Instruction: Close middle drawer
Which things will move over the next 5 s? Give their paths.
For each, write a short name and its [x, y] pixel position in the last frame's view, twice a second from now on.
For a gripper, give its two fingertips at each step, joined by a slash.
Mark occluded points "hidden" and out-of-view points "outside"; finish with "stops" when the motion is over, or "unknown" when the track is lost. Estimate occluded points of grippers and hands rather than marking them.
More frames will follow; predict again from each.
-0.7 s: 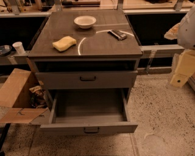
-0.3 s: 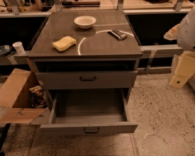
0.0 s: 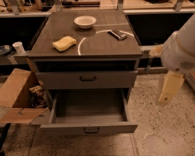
robot gripper with yellow fingers: [150, 54]/[161, 104] [134, 83]/[146, 129] [129, 92]/[142, 138] [127, 100]/[138, 142] [124, 114]/[133, 147] [123, 132]/[127, 146] [120, 140]/[122, 146] [118, 141]/[119, 144] [115, 136]/[117, 139] [115, 134]/[116, 137] [115, 133]/[117, 140]

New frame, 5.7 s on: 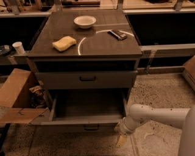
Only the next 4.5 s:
gray drawer with black handle: [89, 110] [90, 107] [90, 107] [90, 107] [90, 105] [90, 103] [90, 102] stops
robot gripper with yellow fingers: [115, 129]/[118, 147] [116, 121]/[120, 148] [115, 121]/[118, 145] [114, 121]/[116, 133] [113, 120]/[115, 126] [113, 119]/[114, 122] [113, 117]/[114, 119] [113, 115]/[114, 118] [114, 114]/[115, 119] [114, 113]/[115, 120]

